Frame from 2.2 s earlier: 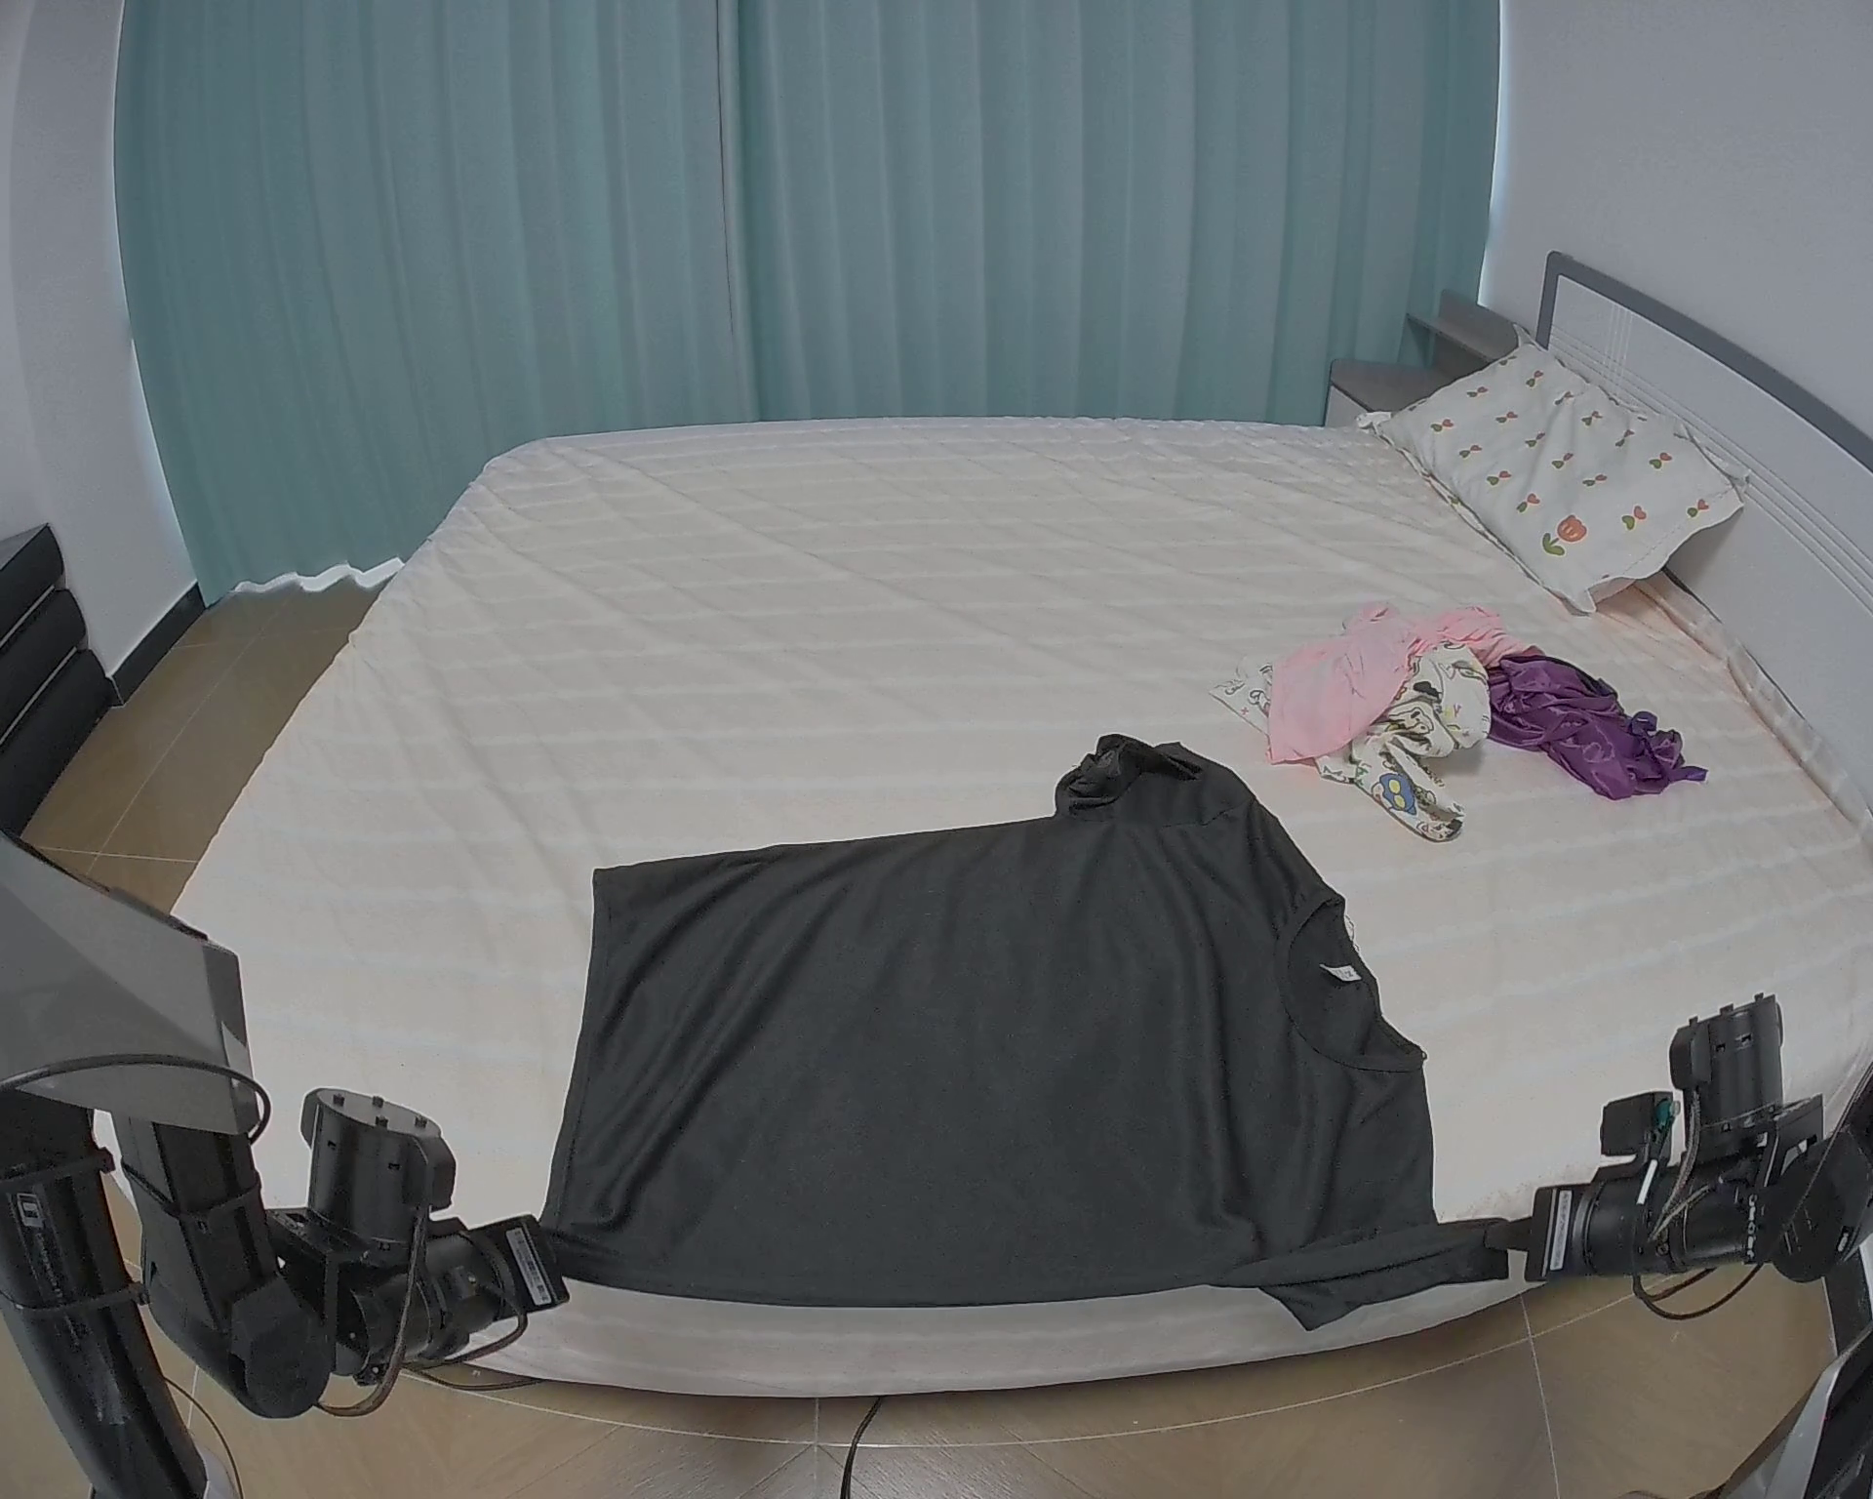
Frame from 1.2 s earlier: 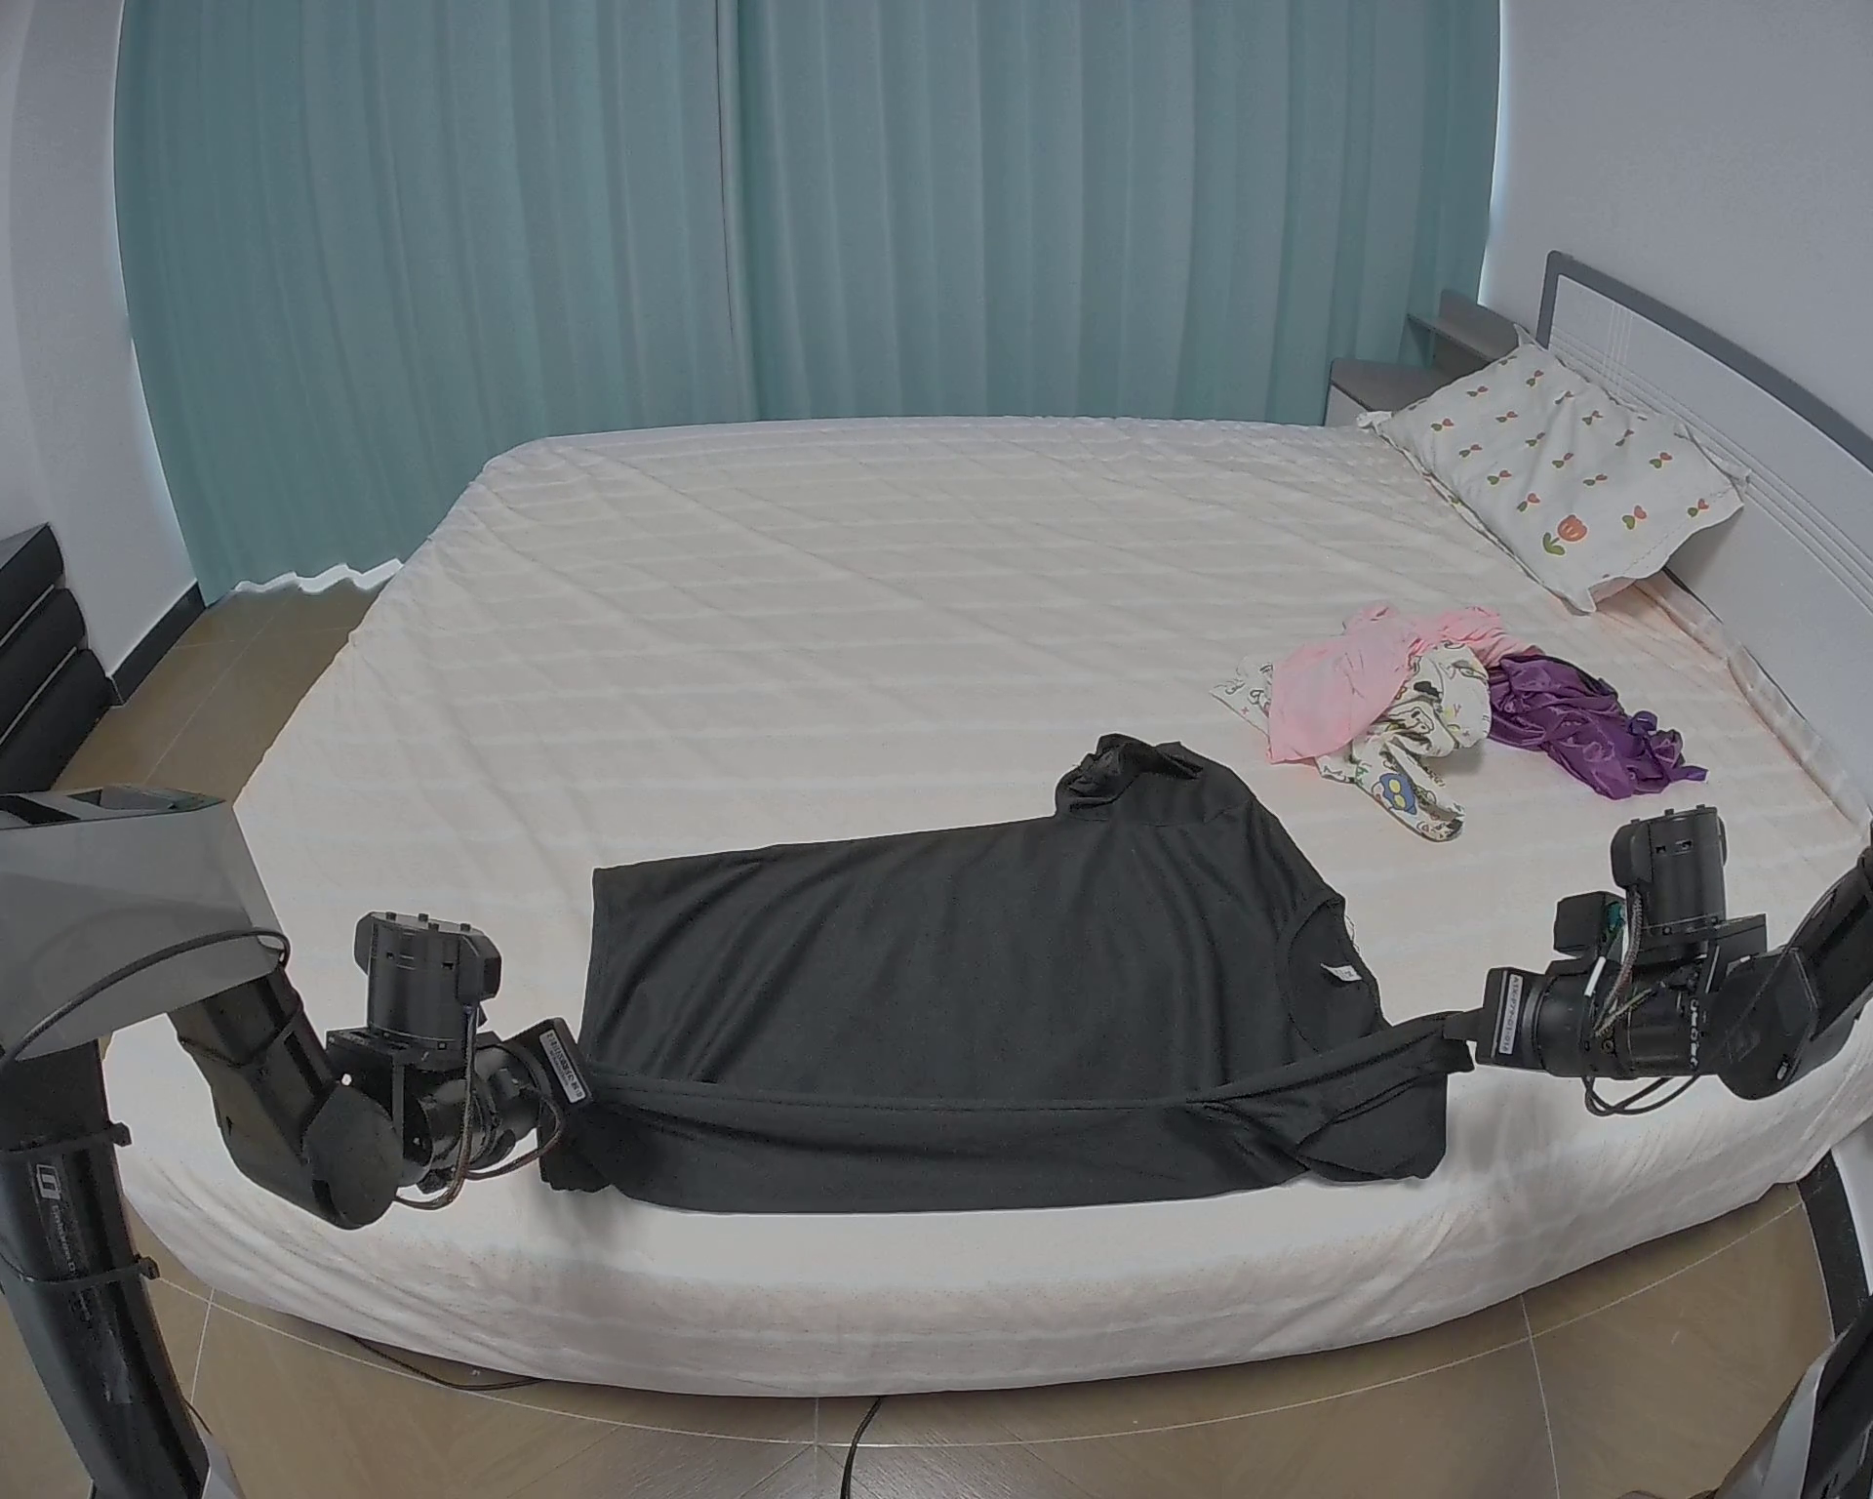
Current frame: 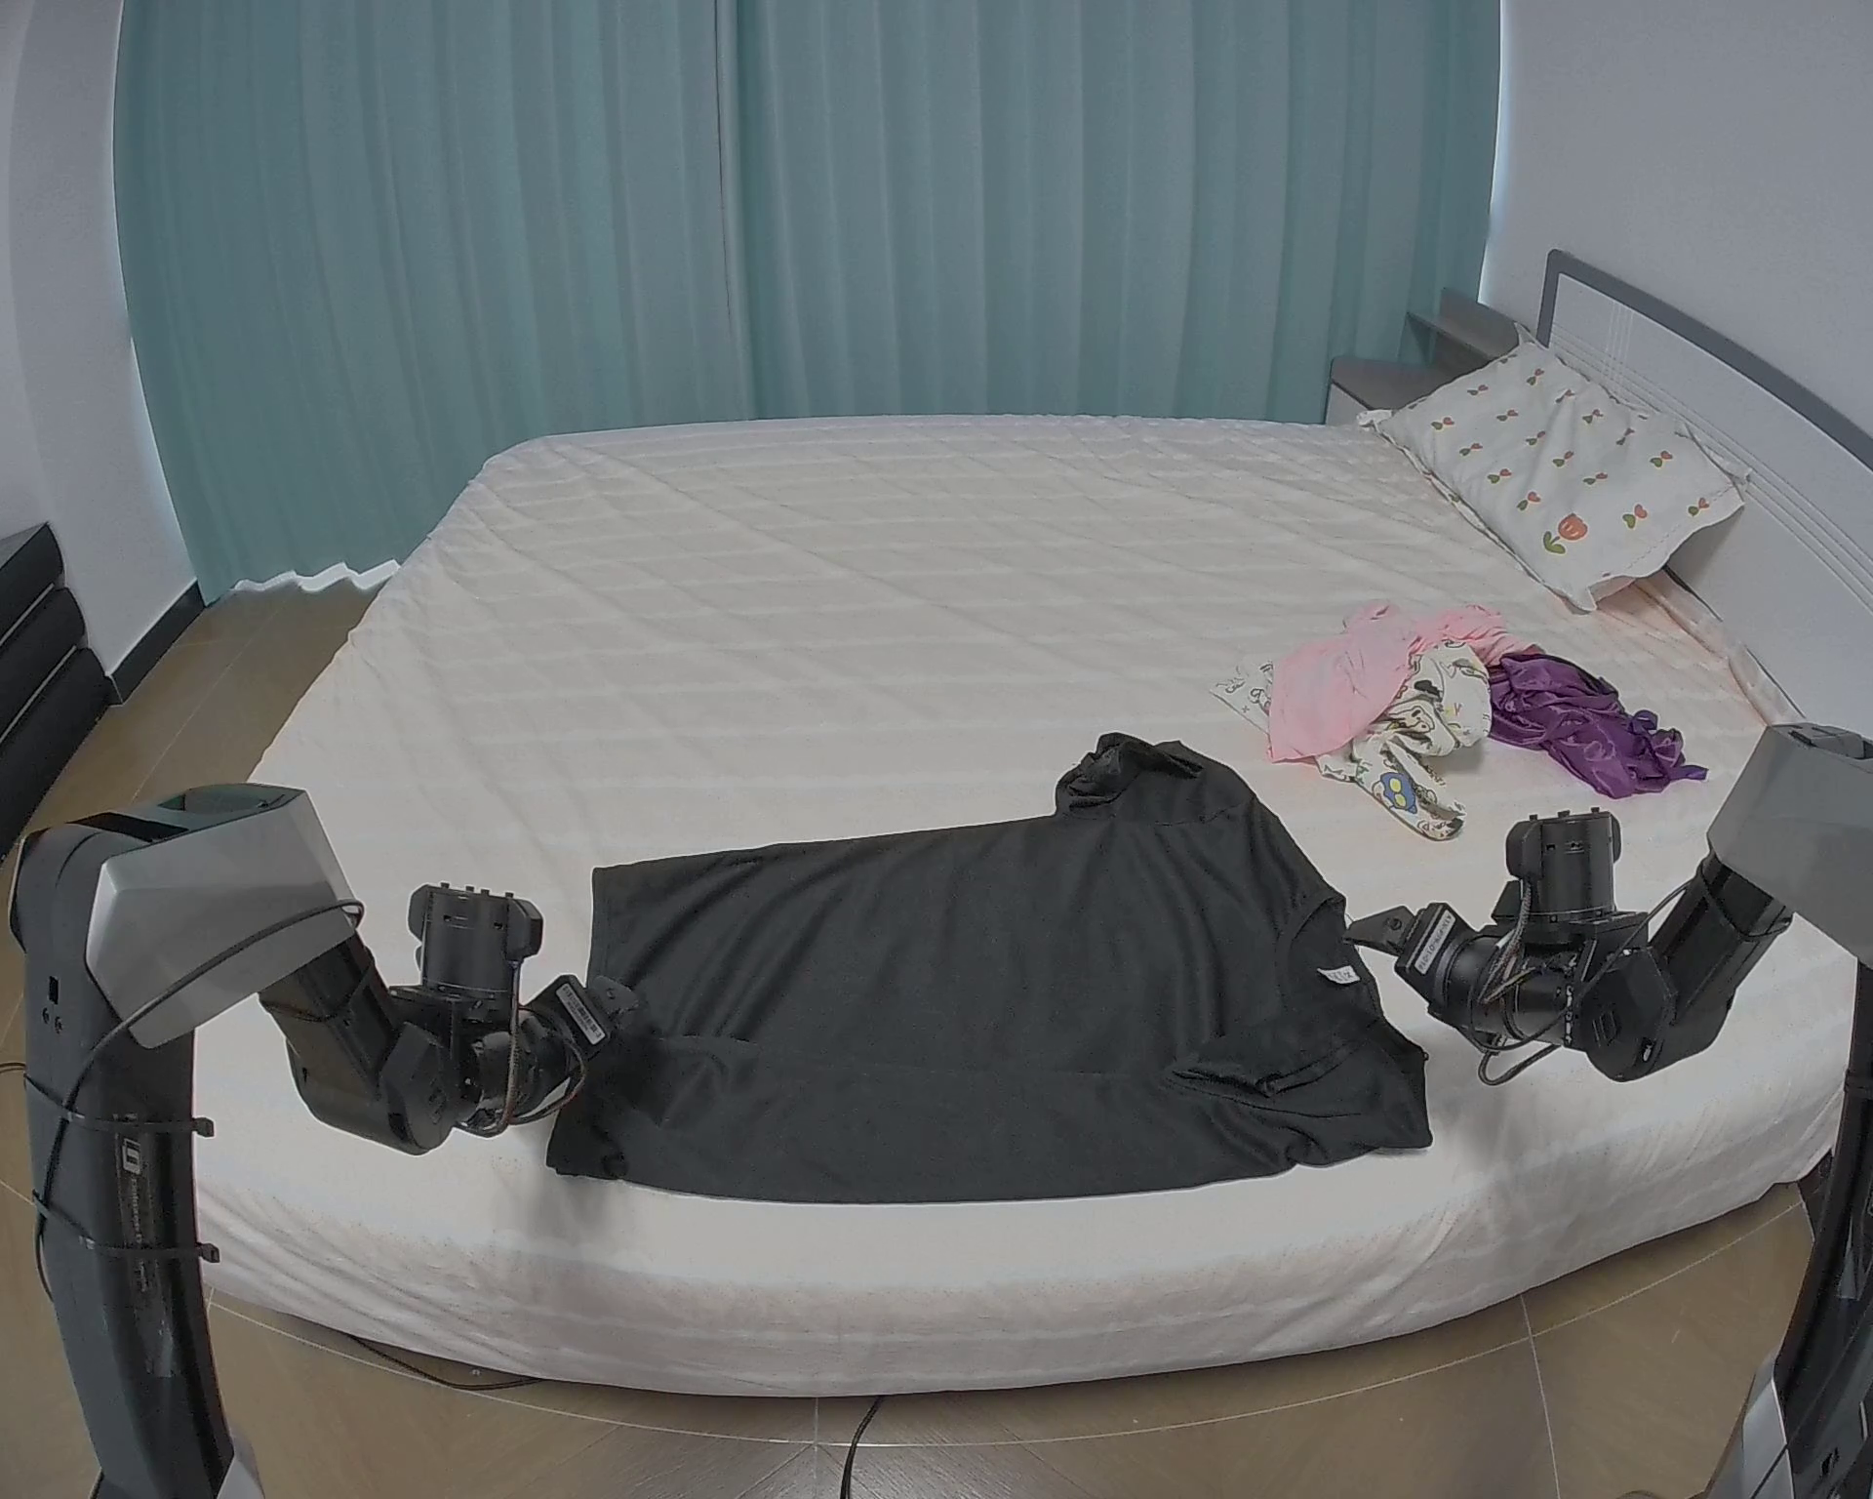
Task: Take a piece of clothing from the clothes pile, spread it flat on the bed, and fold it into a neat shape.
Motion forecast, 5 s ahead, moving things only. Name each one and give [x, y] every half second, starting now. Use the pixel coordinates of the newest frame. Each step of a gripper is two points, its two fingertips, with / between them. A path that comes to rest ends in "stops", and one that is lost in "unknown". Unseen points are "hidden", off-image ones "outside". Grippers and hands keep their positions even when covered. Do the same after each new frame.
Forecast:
robot's left gripper: [538, 1075]/[627, 1002] [539, 1108]/[607, 1009] [539, 1121]/[607, 1023] stops
robot's right gripper: [1352, 933]/[1430, 1004] [1264, 954]/[1339, 1044] [1253, 985]/[1329, 1070] [1285, 1009]/[1319, 1046] [1309, 1010]/[1314, 1015] [1329, 1015]/[1333, 1020] [1327, 1077]/[1332, 1081] [1295, 1103]/[1404, 1180] [1321, 1038]/[1418, 1121] [1350, 1089]/[1365, 1102] [1375, 1128]/[1392, 1140]

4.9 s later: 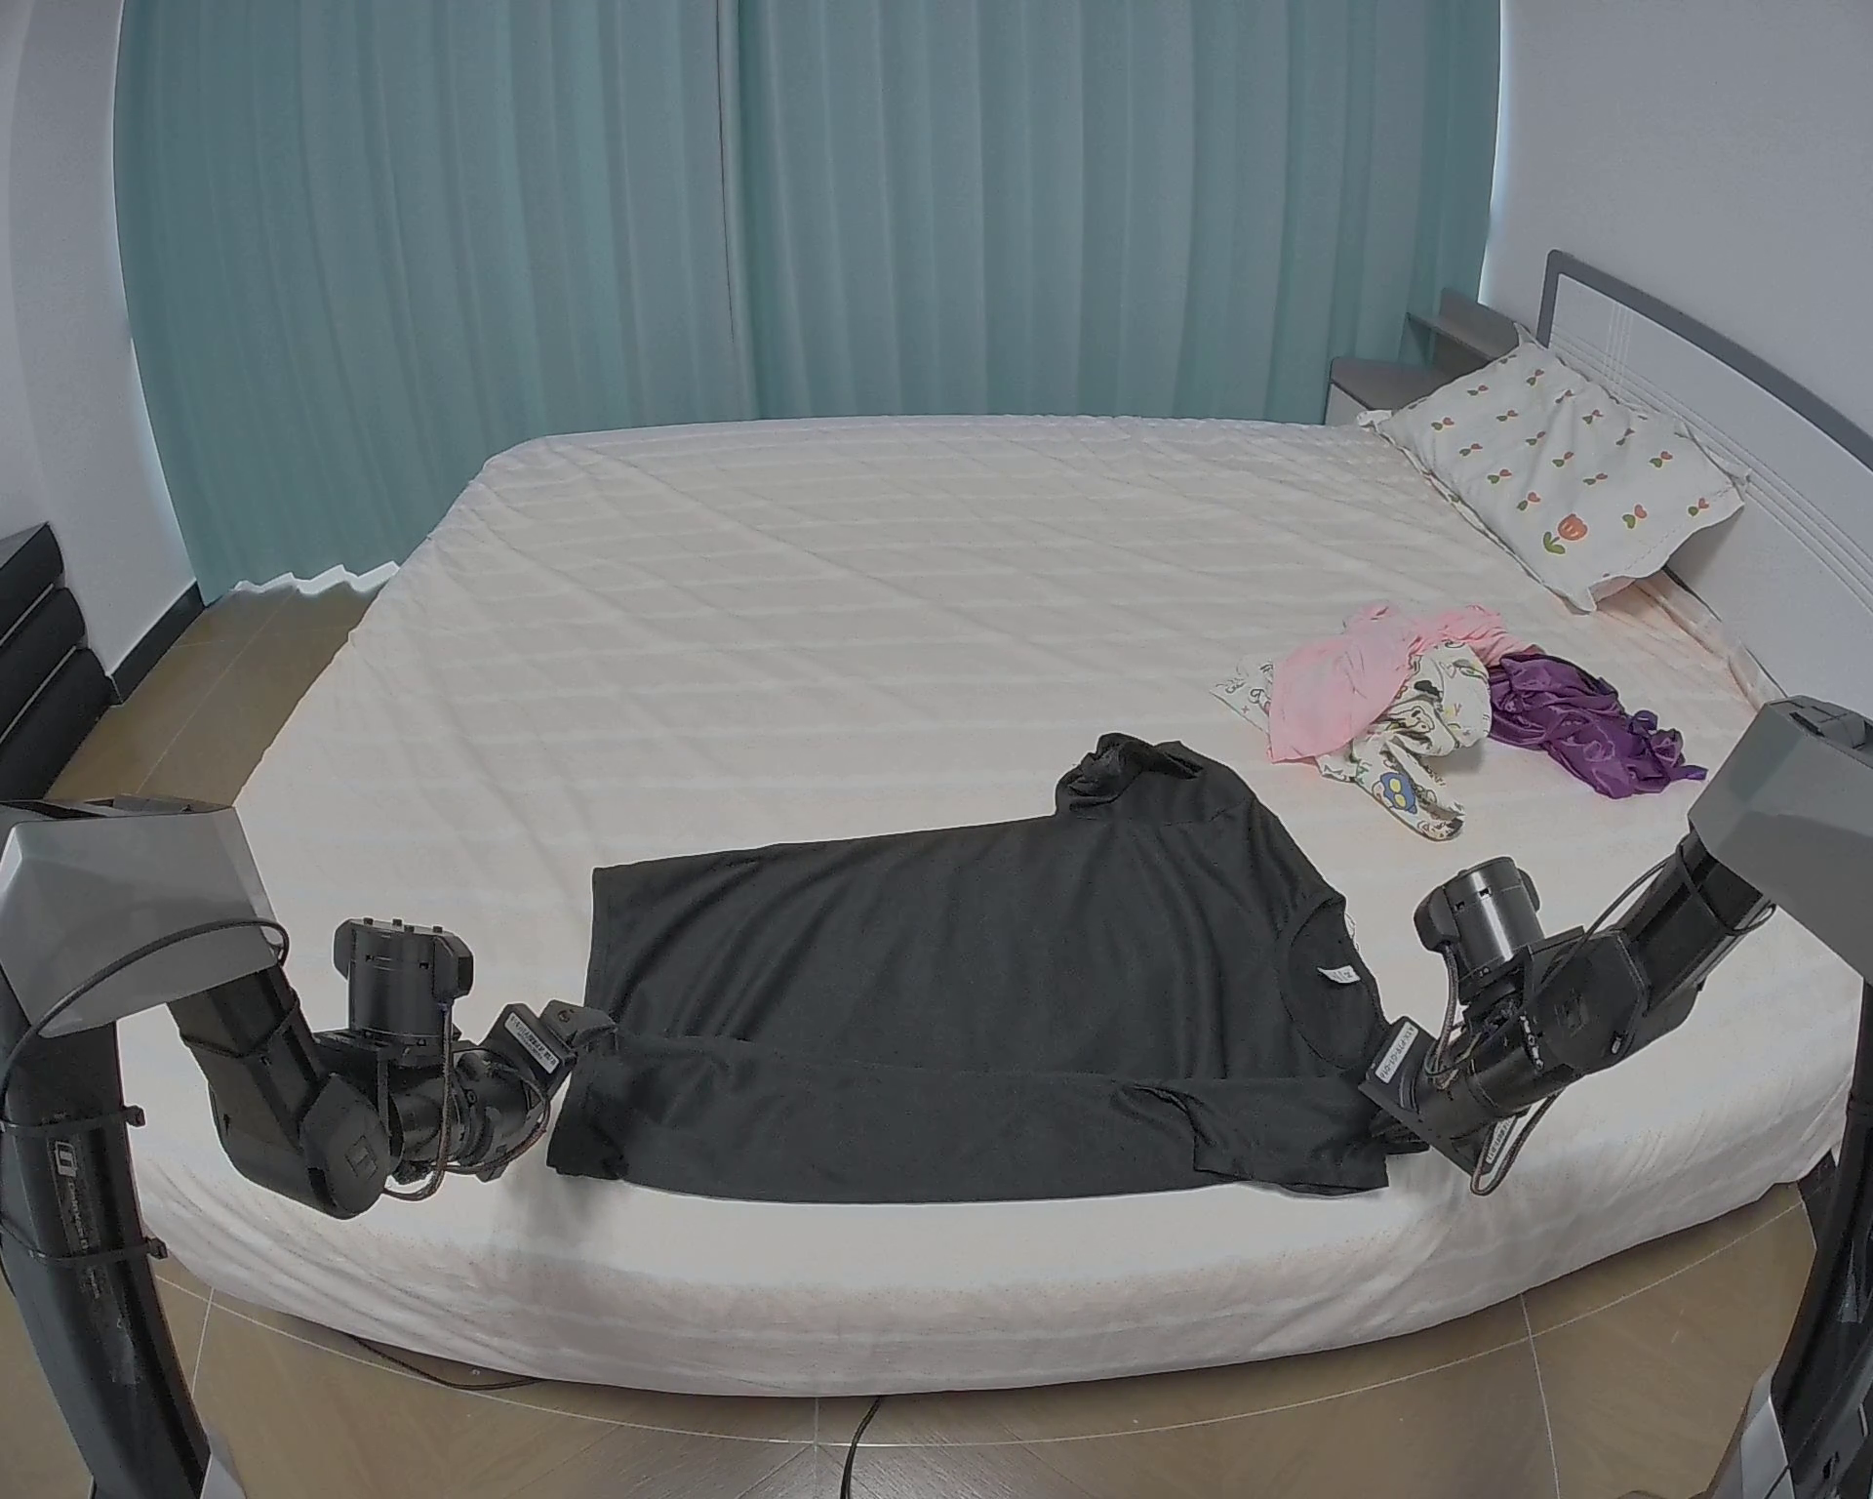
robot's left gripper: [539, 1124]/[607, 1026] [538, 1122]/[605, 1023] [561, 1052]/[649, 979] [591, 1029]/[688, 979] [575, 1035]/[677, 995] [615, 1040]/[636, 1031] [615, 1045]/[620, 1042] stops
robot's right gripper: [1378, 1124]/[1383, 1128] [1349, 1056]/[1444, 1133] [1336, 1006]/[1430, 1067] [1332, 1012]/[1419, 1062] [1327, 1036]/[1415, 1084] [1322, 1045]/[1411, 1089] [1320, 1043]/[1414, 1067] [1322, 1055]/[1391, 1073] [1365, 1039]/[1370, 1040] [1379, 982]/[1384, 983] [1373, 964]/[1377, 967]

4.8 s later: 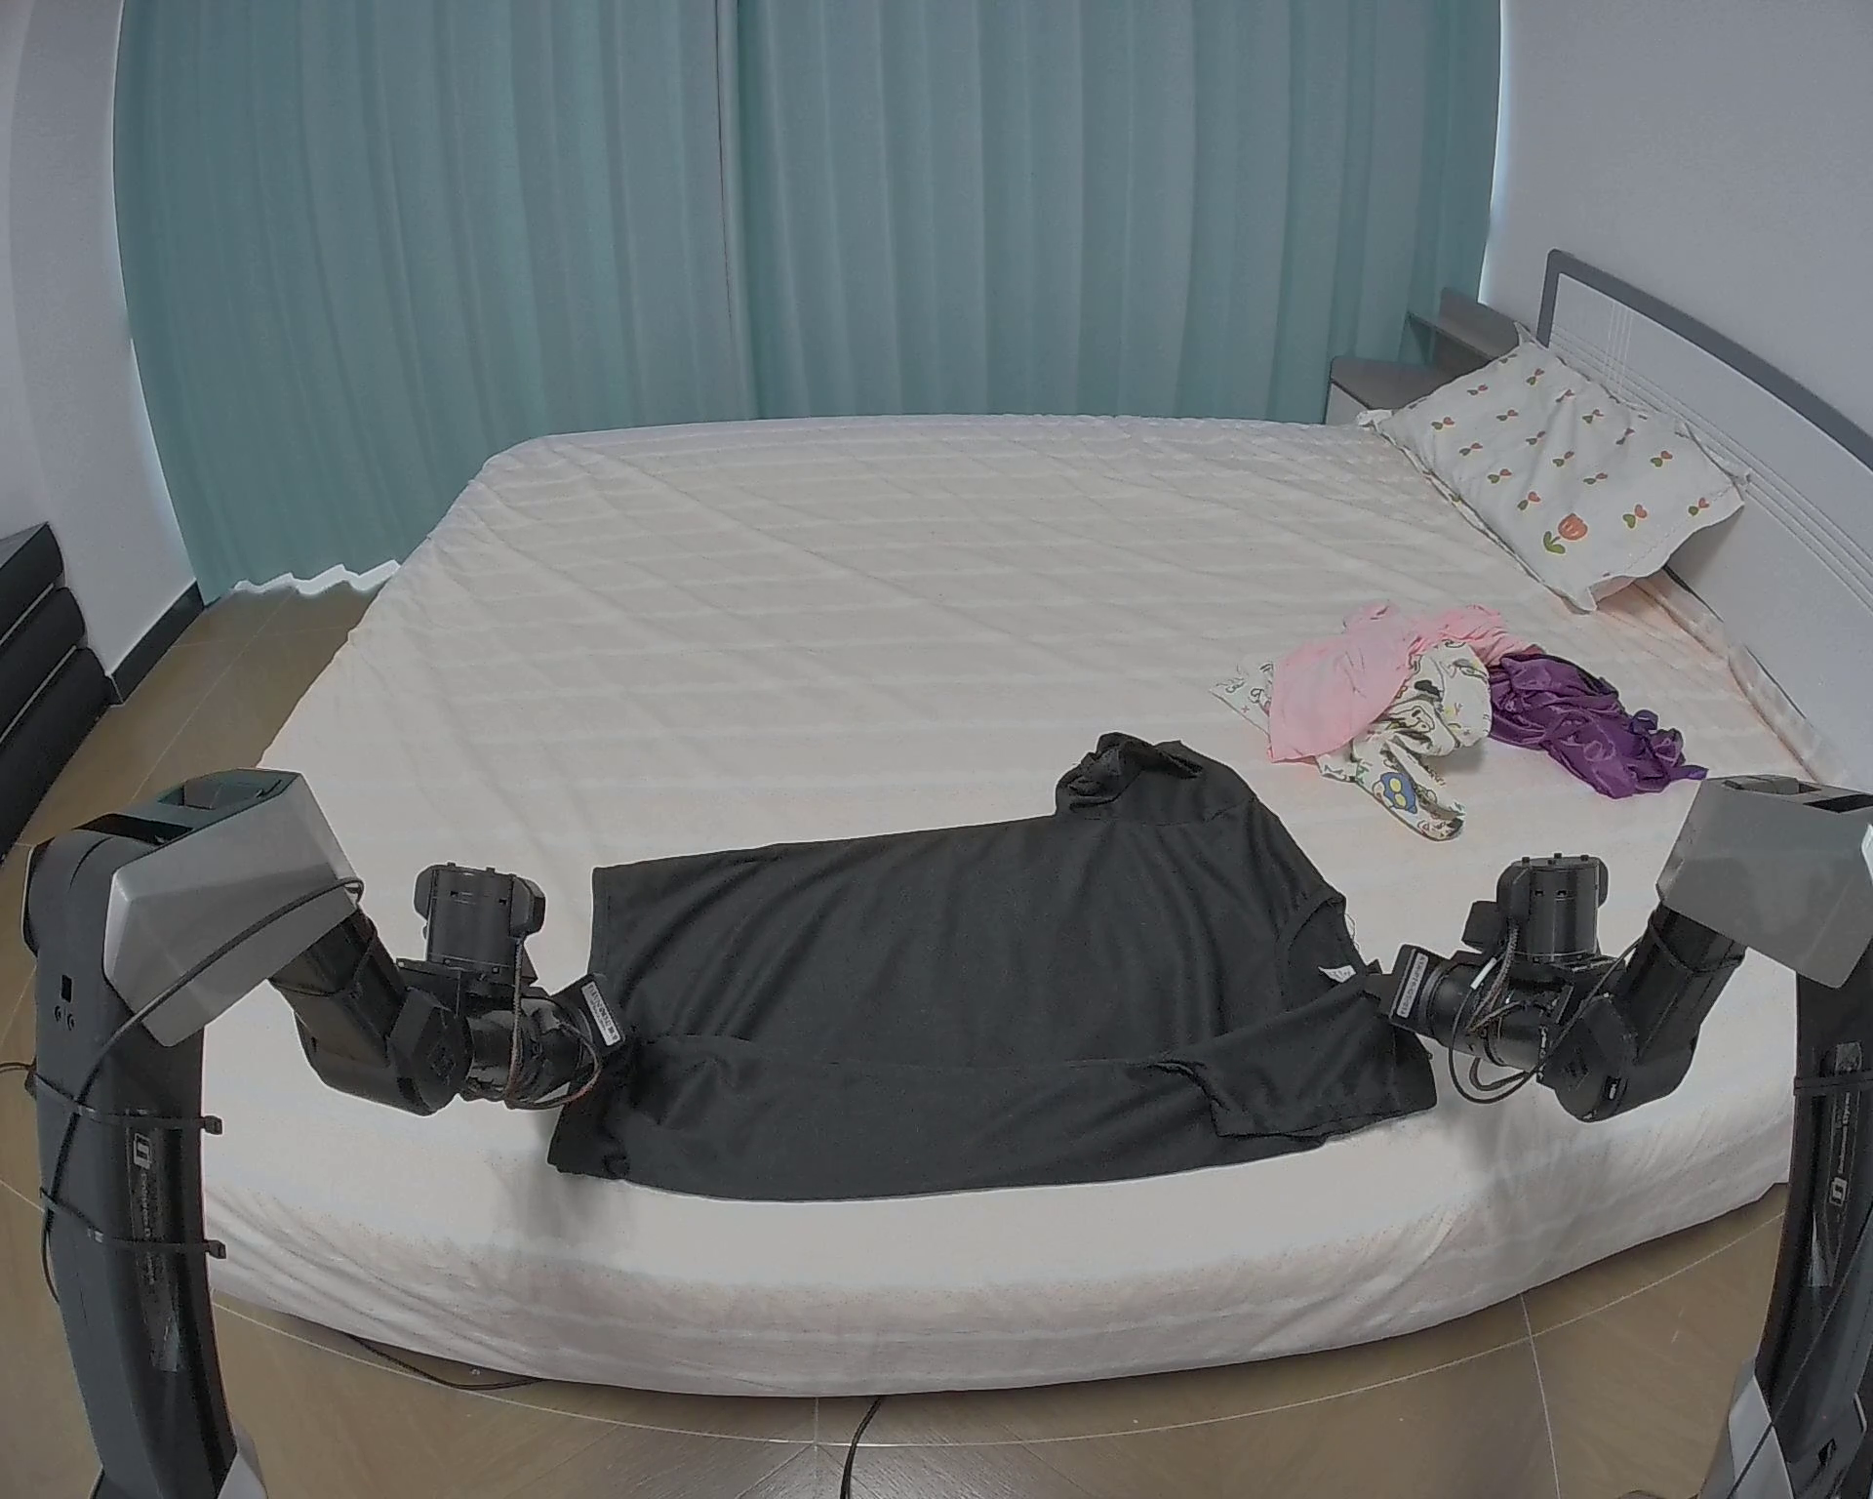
black t-shirt: [995, 998] [992, 990] [992, 992] [992, 990] [989, 987] [990, 1003] [992, 1019] [992, 1090] [992, 1114] [994, 1113] [981, 1126]
robot's left gripper: [613, 1041]/[619, 1038] [584, 1017]/[589, 1013] [555, 1014]/[560, 1010] [554, 1014]/[559, 1011] [554, 1009]/[558, 1005] [565, 999]/[569, 994] [565, 974]/[569, 969] [561, 968]/[566, 963] [534, 1004]/[591, 931] [530, 1011]/[600, 919] [534, 1008]/[603, 915]
robot's right gripper: [1375, 981]/[1379, 983] [1372, 955]/[1377, 958] [1374, 988]/[1379, 990] [1373, 961]/[1378, 963] [1364, 965]/[1369, 968] [1369, 911]/[1442, 969] [1392, 920]/[1435, 1014] [1390, 935]/[1432, 1030] stops

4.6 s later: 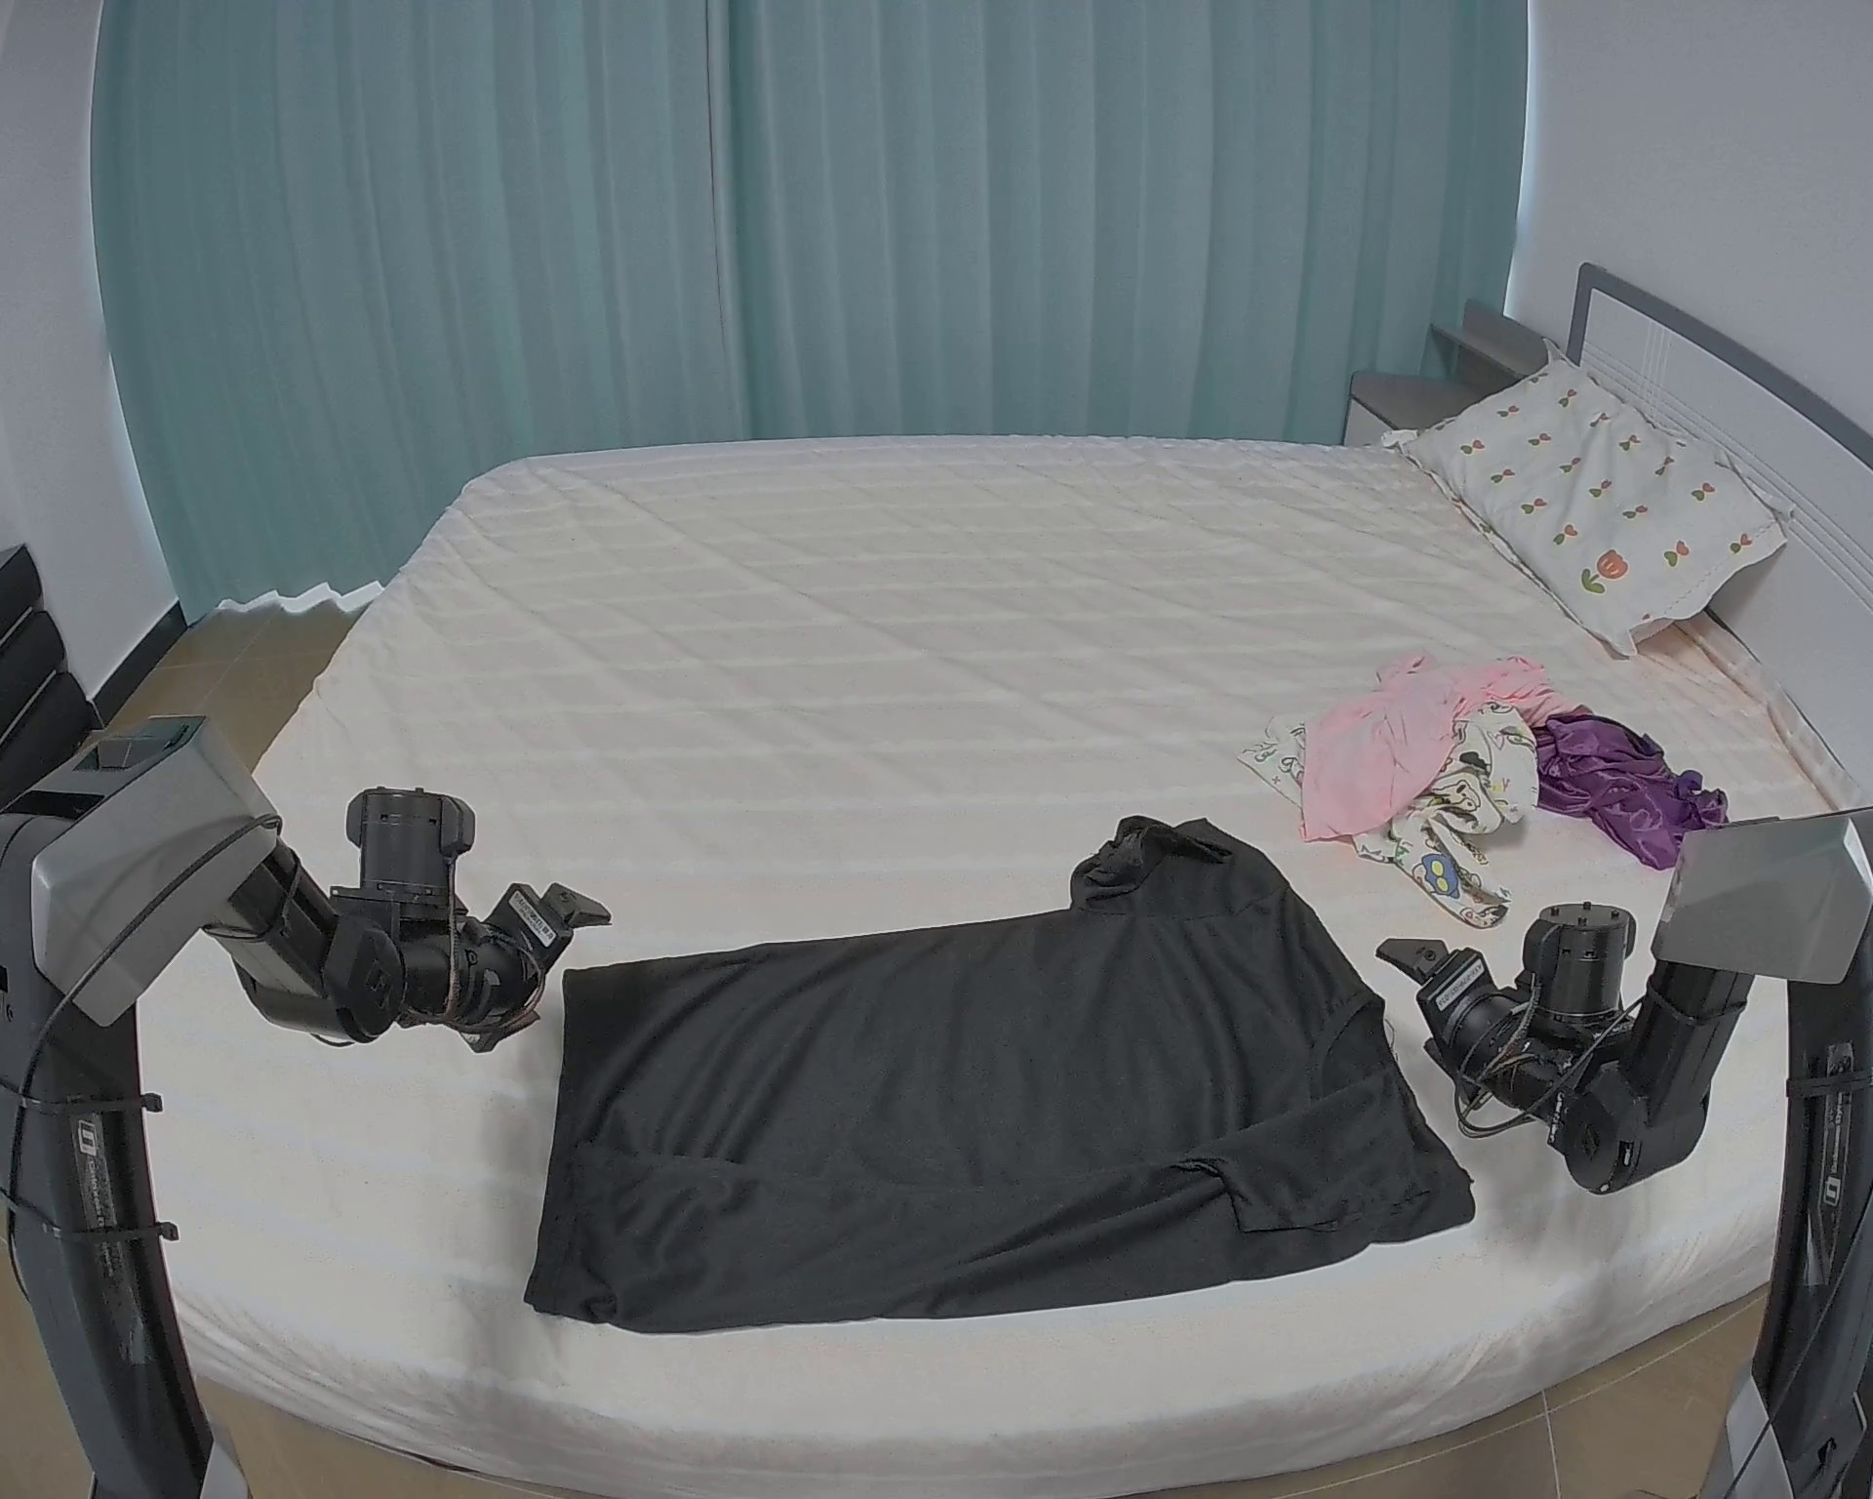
black t-shirt: [995, 1113] [978, 1130] [960, 1147] [960, 1165] [960, 1165] [960, 1165] [958, 1163] [951, 1156] stops
robot's left gripper: [532, 1011]/[602, 918] [532, 1008]/[601, 915] [529, 995]/[597, 902] [515, 987]/[588, 903] [510, 1032]/[592, 967] [524, 1037]/[606, 981] [561, 1004]/[566, 1001] [548, 976]/[553, 972] [546, 998]/[551, 994] [541, 993]/[546, 988] [530, 983]/[535, 978]
robot's right gripper: [1386, 948]/[1429, 1041] [1385, 950]/[1429, 1041] [1383, 953]/[1427, 1045] [1381, 957]/[1426, 1048] [1380, 957]/[1425, 1048] [1376, 958]/[1421, 1048] [1331, 950]/[1397, 1021] [1254, 861]/[1344, 894] [1191, 881]/[1281, 903] [1228, 907]/[1240, 911] [1254, 868]/[1259, 870]

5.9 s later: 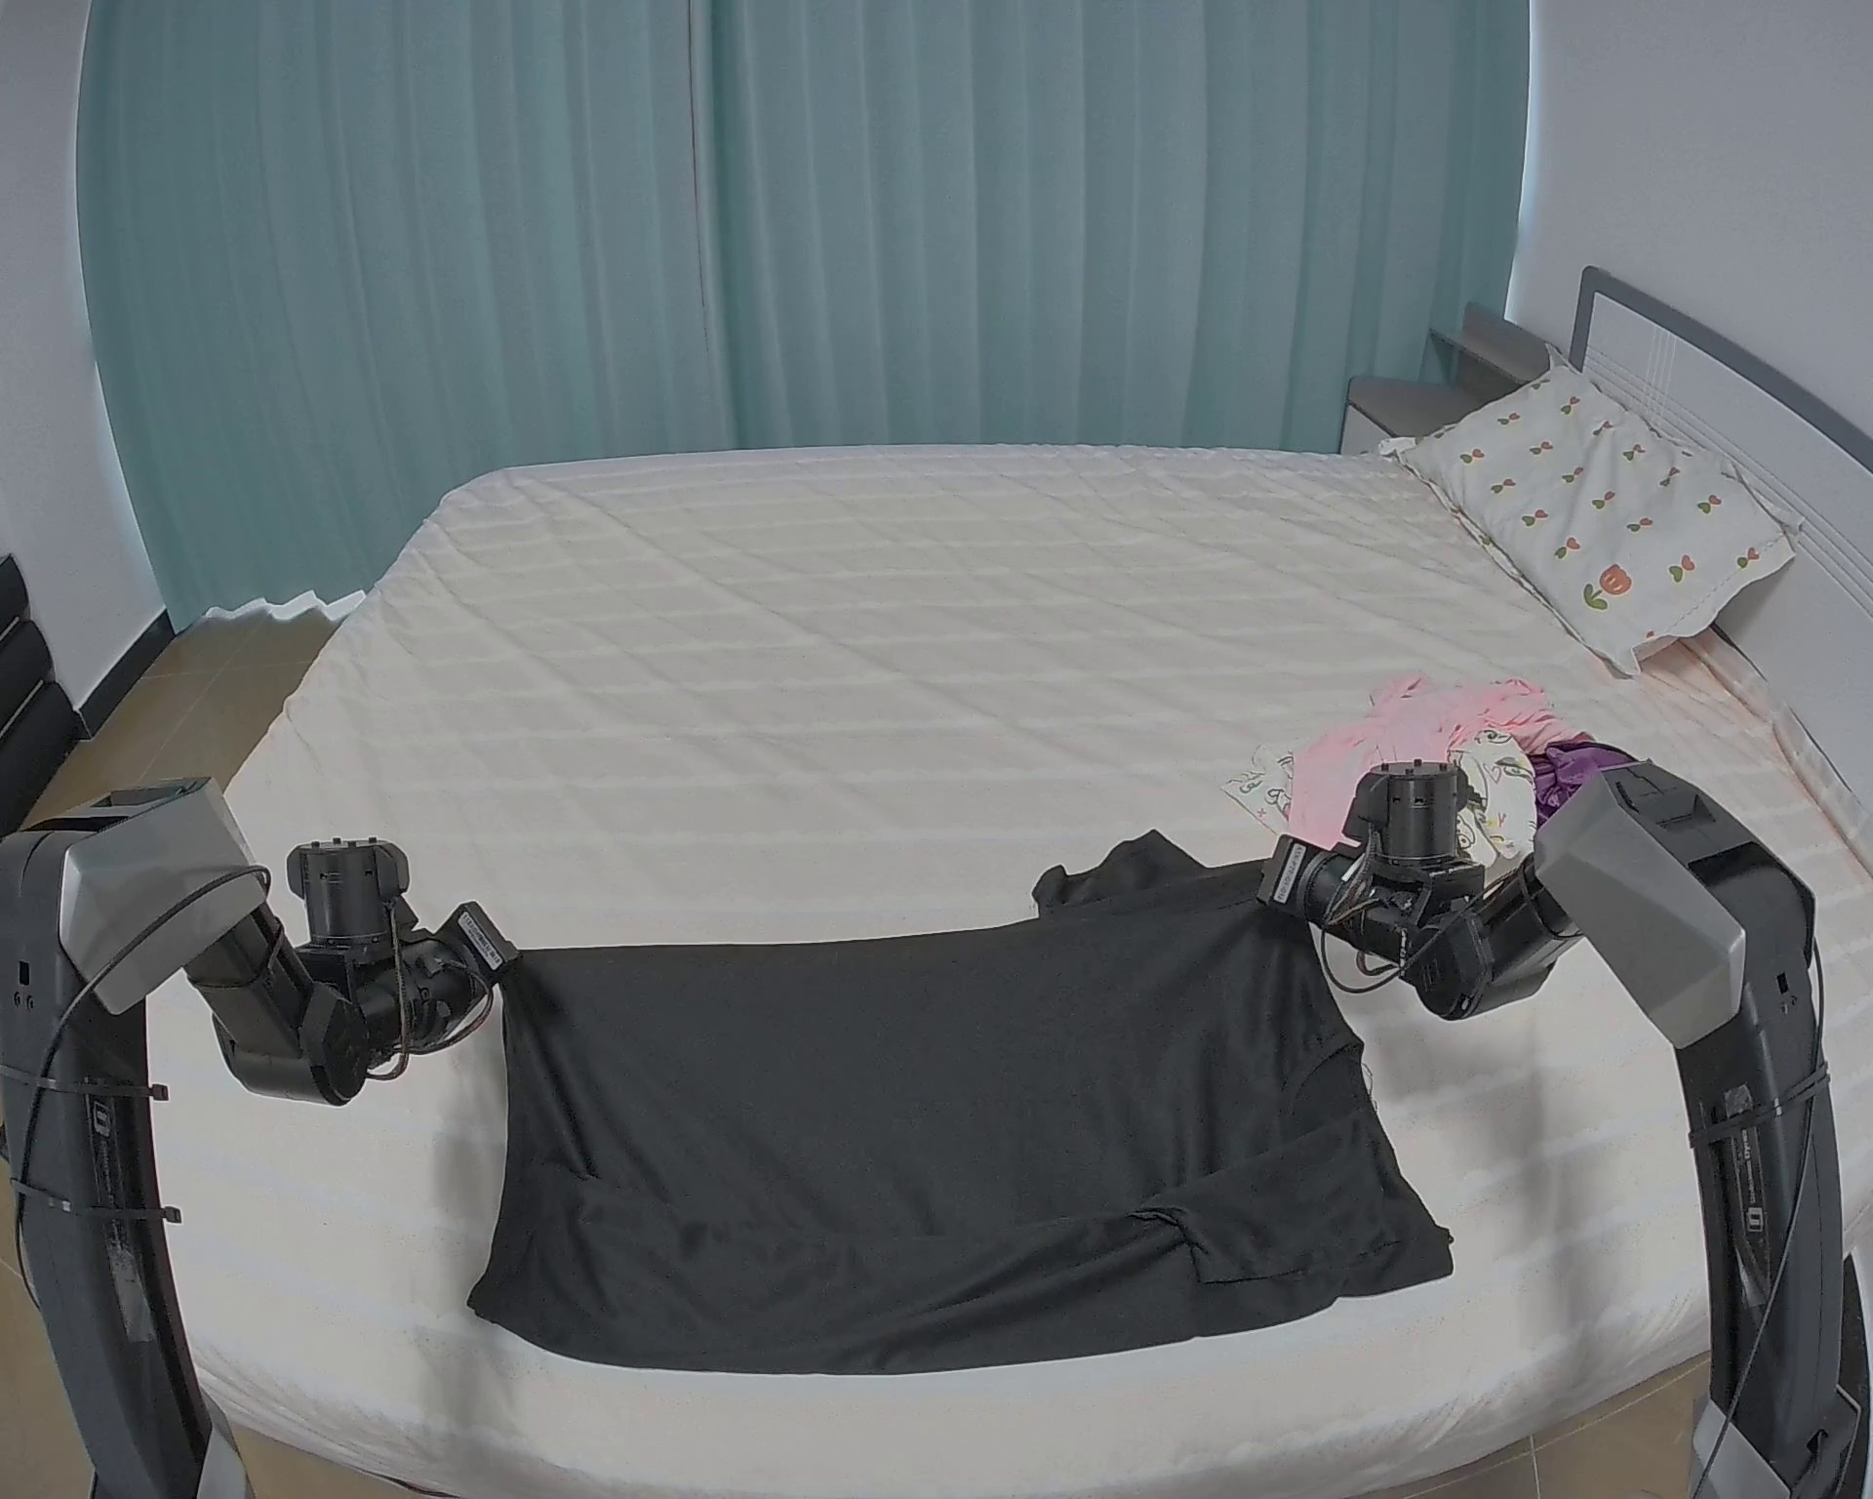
black t-shirt: [942, 1130] [937, 1133] [934, 1130] [938, 1151] [955, 1190] [960, 1198] stops
robot's left gripper: [505, 956]/[509, 952] [496, 955]/[501, 950] [482, 944]/[487, 940] [477, 979]/[482, 975] [483, 1074]/[489, 1071] [485, 1157]/[492, 1155] [437, 1210]/[539, 1185] [439, 1125]/[505, 1043] [459, 1119]/[520, 1034] [460, 1136]/[523, 1051] [463, 1138]/[528, 1056]
robot's right gripper: [1279, 864]/[1285, 866] [1316, 868]/[1321, 871] [1325, 861]/[1330, 864] [1333, 908]/[1338, 911] [1345, 1010]/[1351, 1012] [1350, 1076]/[1356, 1078] [1321, 1038]/[1411, 1070] [1242, 1041]/[1328, 1074] [1248, 1086]/[1288, 1100] [1323, 1127]/[1328, 1129] [1314, 1131]/[1366, 1145]

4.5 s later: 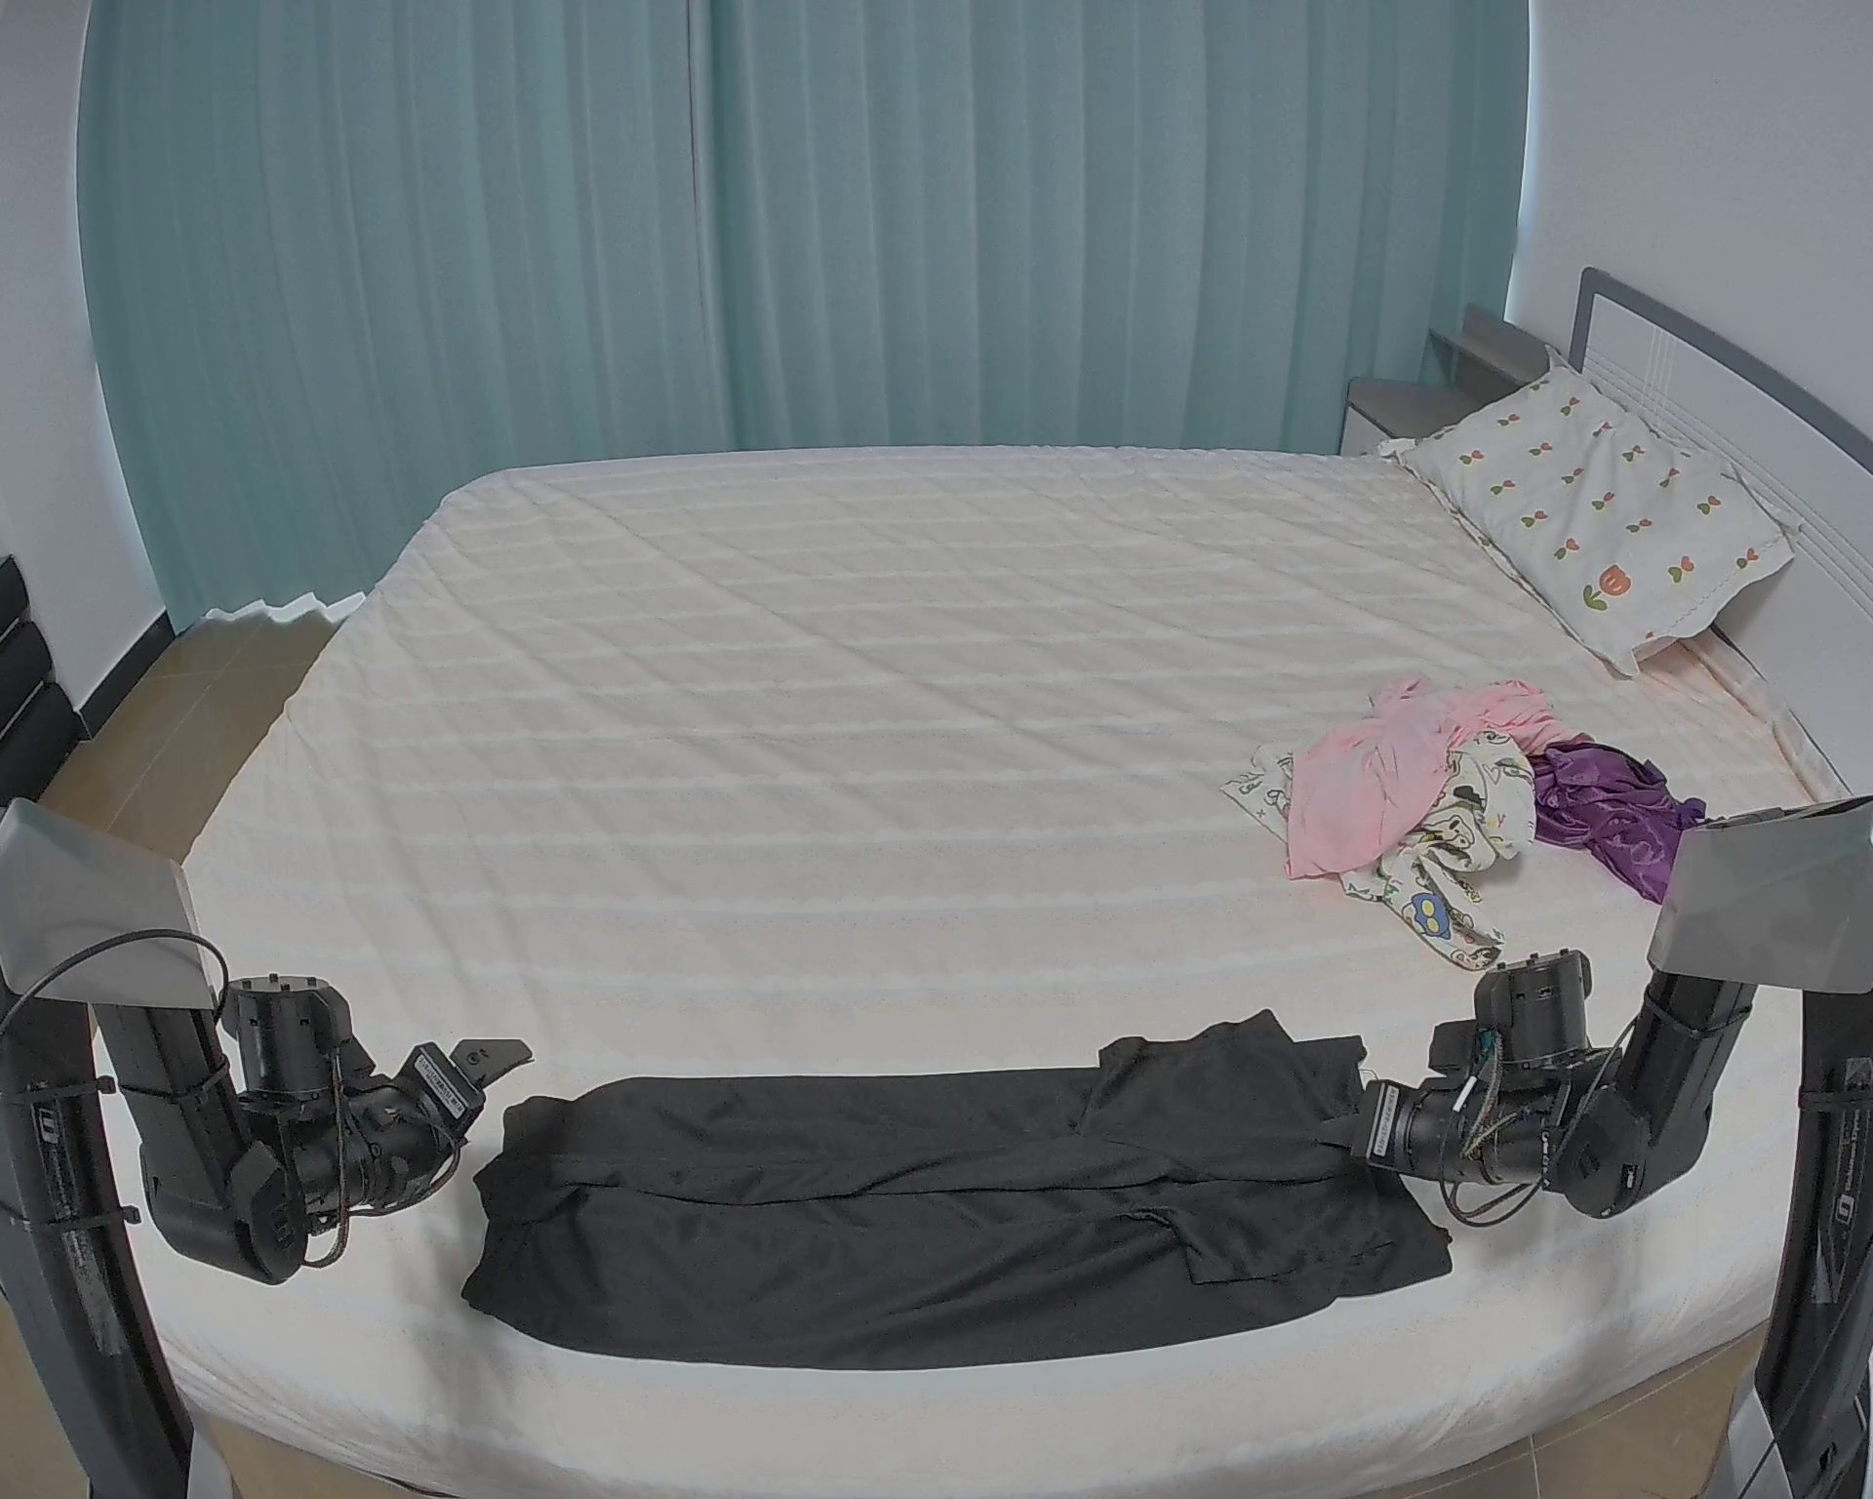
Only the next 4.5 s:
robot's left gripper: [460, 1136]/[523, 1051] [463, 1138]/[528, 1056] [472, 1096]/[545, 1018] [500, 1108]/[581, 1041] [515, 1111]/[559, 1080] [510, 1065]/[514, 1061] [493, 1053]/[497, 1048] stops
robot's right gripper: [1323, 1127]/[1328, 1129] [1314, 1131]/[1366, 1145] [1313, 1047]/[1384, 1104] [1315, 1042]/[1379, 1110] [1314, 1045]/[1379, 1112] [1314, 1041]/[1379, 1107] [1316, 1027]/[1381, 1094] [1299, 1000]/[1368, 1065] [1335, 1020]/[1339, 1023] [1353, 985]/[1356, 988]

